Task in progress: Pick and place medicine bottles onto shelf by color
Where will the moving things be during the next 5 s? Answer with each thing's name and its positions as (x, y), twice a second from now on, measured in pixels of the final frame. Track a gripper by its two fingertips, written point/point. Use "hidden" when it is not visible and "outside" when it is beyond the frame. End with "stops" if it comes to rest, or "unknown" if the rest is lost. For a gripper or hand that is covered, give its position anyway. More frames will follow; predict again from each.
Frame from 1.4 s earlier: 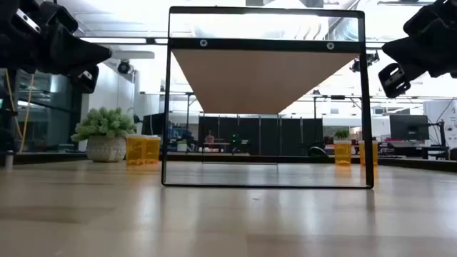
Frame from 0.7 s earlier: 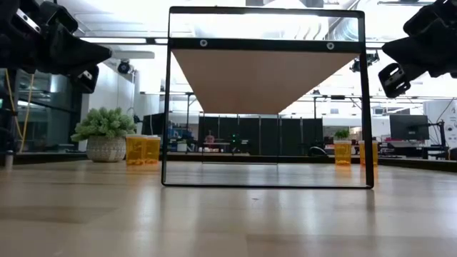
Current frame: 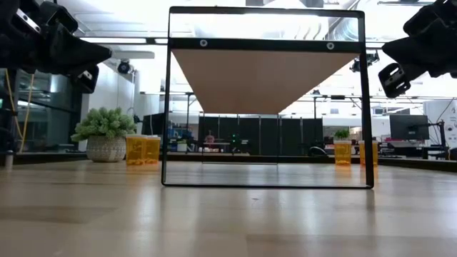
robot's right gripper: (383, 53)/(383, 53) (383, 52)/(383, 53) (383, 53)/(383, 53) (383, 53)/(383, 53) (383, 53)/(383, 53) (383, 53)/(383, 53) (383, 53)/(383, 53) (383, 53)/(383, 53) (370, 58)/(370, 58) outside (331, 40)/(341, 45)

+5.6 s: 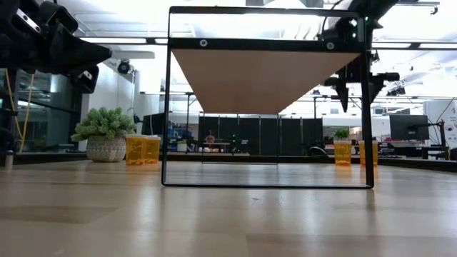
robot's right gripper: (347, 112)/(366, 110) (361, 126)/(381, 124) (360, 130)/(382, 131) (358, 132)/(380, 132) (359, 135)/(384, 135) (353, 134)/(377, 136) (357, 138)/(382, 139) (359, 146)/(384, 146) (360, 147)/(383, 147) (362, 145)/(379, 145) (350, 106)/(365, 107)

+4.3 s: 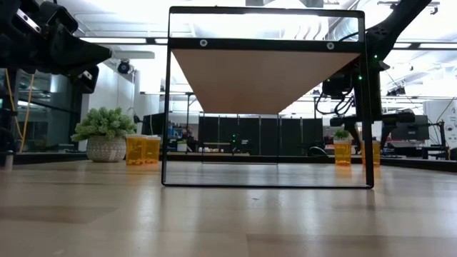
robot's right gripper: (362, 148)/(380, 147) (364, 131)/(381, 131) (307, 51)/(318, 60) (266, 67)/(277, 72) (259, 87)/(271, 89) (259, 87)/(272, 90) (258, 87)/(272, 90) (245, 72)/(259, 77) (275, 57)/(281, 59) (280, 81)/(280, 81) (271, 95)/(271, 95)

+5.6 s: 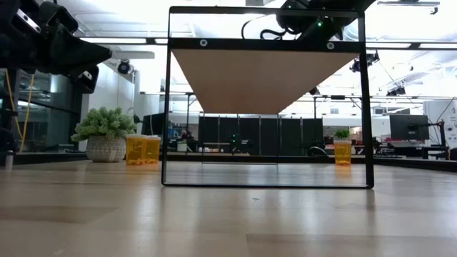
robot's right gripper: (264, 94)/(264, 94) (254, 92)/(254, 92) (242, 96)/(242, 96) (237, 91)/(237, 91) (248, 92)/(248, 92) (303, 73)/(303, 73) (336, 82)/(336, 82) (345, 100)/(361, 99) (332, 131)/(350, 129) (333, 140)/(352, 141) (328, 139)/(347, 140)

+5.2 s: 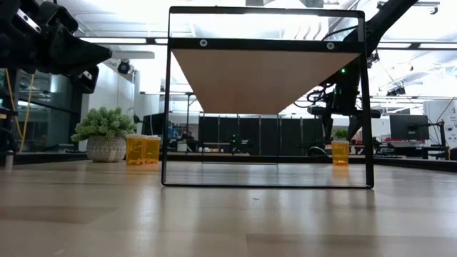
robot's right gripper: (328, 139)/(347, 140) (331, 143)/(350, 143) (331, 148)/(348, 148) (334, 140)/(347, 140) (297, 65)/(306, 71) (256, 72)/(265, 76) (246, 84)/(256, 87) (245, 83)/(254, 86) (243, 78)/(254, 84) (294, 59)/(303, 68) (305, 6)/(305, 28)

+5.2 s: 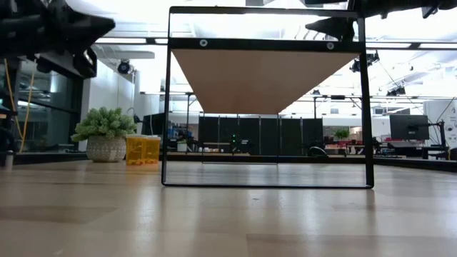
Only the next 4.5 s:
robot's left gripper: (116, 25)/(115, 25) (125, 12)/(124, 8) (126, 10)/outside (130, 18)/(138, 3) (121, 84)/(136, 78) (122, 130)/(139, 130) (129, 131)/(147, 129) stops
robot's right gripper: (305, 4)/(305, 26) (305, 2)/(305, 25) (305, 2)/(305, 25) (305, 2)/(305, 25) (305, 4)/(305, 27) (305, 5)/(305, 28) (306, 10)/(306, 33) (307, 18)/(308, 39) stops

